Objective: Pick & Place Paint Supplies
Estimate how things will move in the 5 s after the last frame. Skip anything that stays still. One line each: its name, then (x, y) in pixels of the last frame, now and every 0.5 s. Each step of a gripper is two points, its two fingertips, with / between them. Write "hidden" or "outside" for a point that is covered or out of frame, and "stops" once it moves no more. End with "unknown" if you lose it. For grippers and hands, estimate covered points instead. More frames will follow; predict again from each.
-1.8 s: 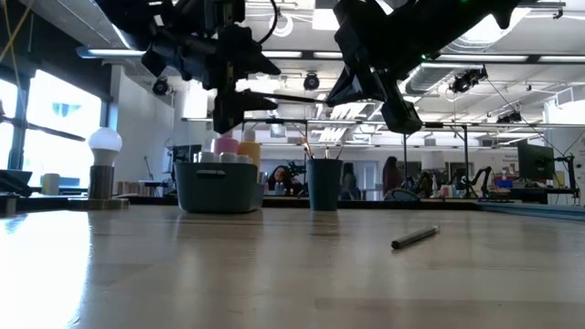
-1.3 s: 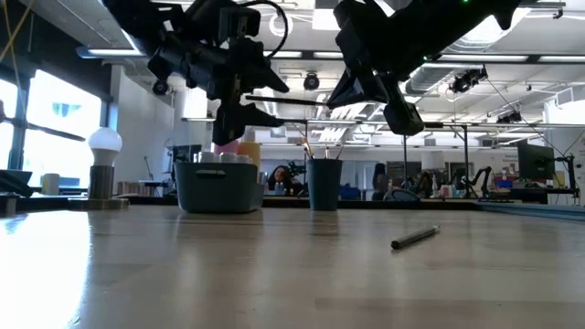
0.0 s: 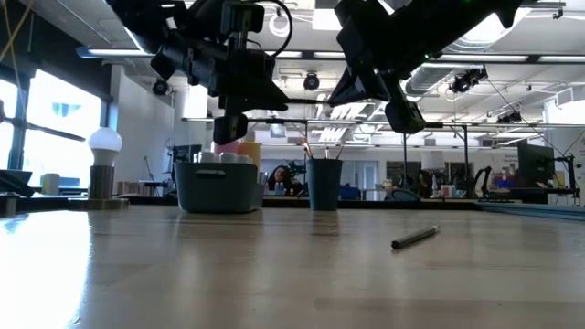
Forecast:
thin black paintbrush: (296, 101) (303, 88) (310, 76) (316, 63) (325, 51) (333, 38) (338, 29) (338, 24) (337, 19) stops
robot's left gripper: (288, 105)/(288, 101) (283, 104)/(284, 101) (285, 100)/(286, 97) (307, 86)/(307, 83) (329, 48)/(329, 46) (339, 33)/(339, 31) (348, 26)/(348, 25) (348, 26)/(348, 25) (348, 29)/(348, 28) (347, 45)/(347, 32) (326, 58)/(330, 46)
robot's right gripper: (332, 105)/(332, 105) (330, 99)/(330, 99) (341, 66)/(339, 53) (372, 17)/(374, 10) (363, 27)/(364, 31) outside/(338, 1) outside stops

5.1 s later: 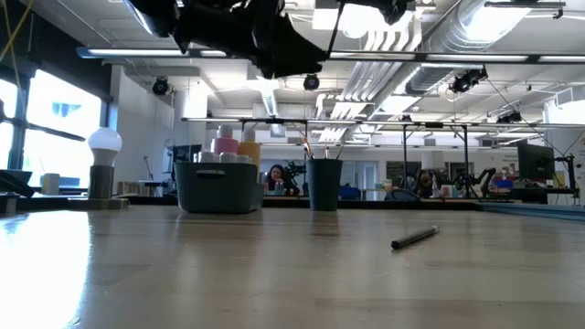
thin black paintbrush: (339, 17) (333, 57) (328, 96) (323, 133) (327, 147) (327, 153) (323, 154) (325, 165) (331, 175) stops
robot's left gripper: (323, 66)/(328, 55) (270, 53)/(272, 43) (197, 50)/(198, 42) (174, 42)/(172, 32) (174, 44)/(172, 33) (174, 43)/(172, 33) (174, 44)/(172, 33) (174, 45)/(172, 34) stops
robot's right gripper: outside (326, 38)/(326, 39) (324, 98)/(324, 98) (320, 121)/(320, 121) (325, 132)/(326, 132) (322, 132)/(327, 132) (318, 133)/(330, 133) (312, 132)/(326, 138) (314, 127)/(326, 130) (323, 86)/(324, 89) (357, 94)/(357, 94)

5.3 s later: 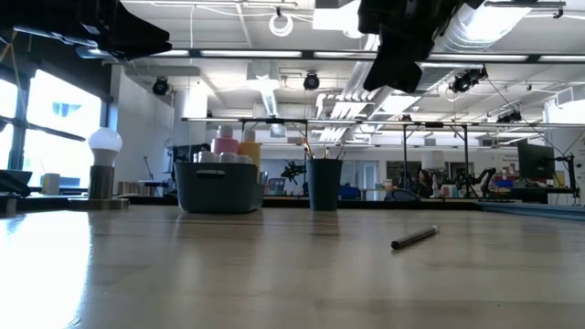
robot's left gripper: (173, 48)/(171, 38) (172, 52)/(173, 44) (173, 41)/(161, 21) (191, 77)/(187, 56) (227, 54)/(215, 32) (226, 67)/(224, 53) (284, 79)/(285, 65) (331, 130)/(335, 115) (371, 107)/(376, 90) (371, 108)/(376, 93) (379, 94)/(387, 75)
robot's right gripper: (367, 88)/(367, 88) (356, 87)/(356, 87) (348, 124)/(348, 124) (366, 117)/(366, 117) (391, 115)/(391, 115) (426, 22)/(425, 22) (425, 38)/(425, 38) (424, 41)/(424, 41) (424, 41)/(424, 41) (421, 30)/(421, 30) (422, 33)/(422, 33)

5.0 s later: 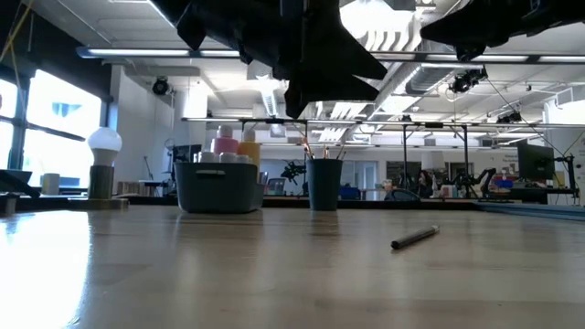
black paintbrush with silver ferrule: (416, 237) (416, 237) (416, 237) (416, 237) (416, 237) (416, 237) (416, 237) (389, 234) (330, 228) (285, 224) (239, 220)
robot's left gripper: (379, 94)/(387, 75) (385, 77)/(396, 50) (453, 104)/(474, 67) (440, 148)/(466, 128) (322, 102)/(322, 102) (292, 84)/(292, 84) (267, 62)/(267, 62) (267, 62)/(267, 62) (267, 63)/(267, 63) (244, 94)/(244, 94) (217, 160)/(217, 160)
robot's right gripper: (422, 33)/(422, 33) (429, 37)/(429, 37) (429, 38)/(429, 38) (445, 34)/(445, 34) (449, 106)/(449, 106) (451, 209)/(451, 209) (443, 220)/(443, 220) (414, 241)/(414, 241) (352, 219)/(352, 219) (365, 192)/(365, 192) (406, 113)/(406, 113)

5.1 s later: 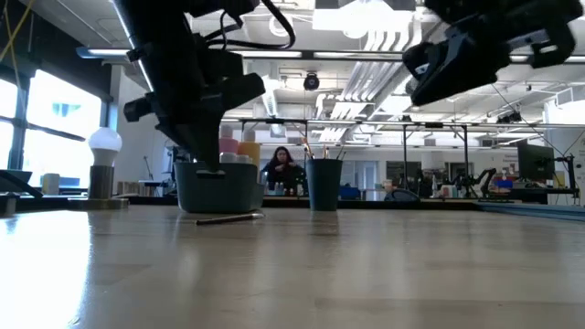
black paintbrush with silver ferrule: (230, 219) (211, 219) (192, 218) (178, 218) (183, 218) (182, 218) (175, 218) (176, 218) (177, 218) (178, 217) (183, 215)
robot's left gripper: (217, 168)/(217, 168) (218, 172)/(218, 172) (199, 177)/(199, 177) (204, 185)/(204, 185) (194, 183)/(194, 183) (221, 184)/(221, 184) (217, 184)/(224, 184) (211, 189)/(227, 190) (206, 215)/(222, 218) (210, 213)/(222, 215) (215, 214)/(215, 214)
robot's right gripper: (414, 102)/(414, 102) (451, 36)/(451, 36) outside (497, 1)/(497, 1) outside outside (498, 1)/(498, 1) (499, 7)/(499, 7) stops

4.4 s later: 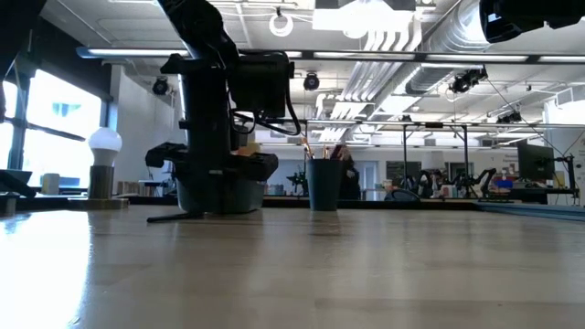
black paintbrush with silver ferrule: (177, 218) (182, 215) (187, 213) (245, 164) (318, 87) (376, 28) (388, 28) (390, 24) (391, 24) (391, 29) (392, 34)
robot's left gripper: (209, 212)/(223, 215) (215, 214)/(216, 215) (226, 212)/(226, 213) (282, 166)/(282, 166) (343, 77)/(343, 77) outside outside outside outside outside outside
robot's right gripper: (499, 8)/(499, 8) (500, 8)/(499, 8) (499, 9)/(499, 9) (500, 13)/(500, 13) (513, 5)/(513, 5) (457, 23)/(457, 23) (435, 20)/(432, 22) (408, 0)/(404, 10) outside stops

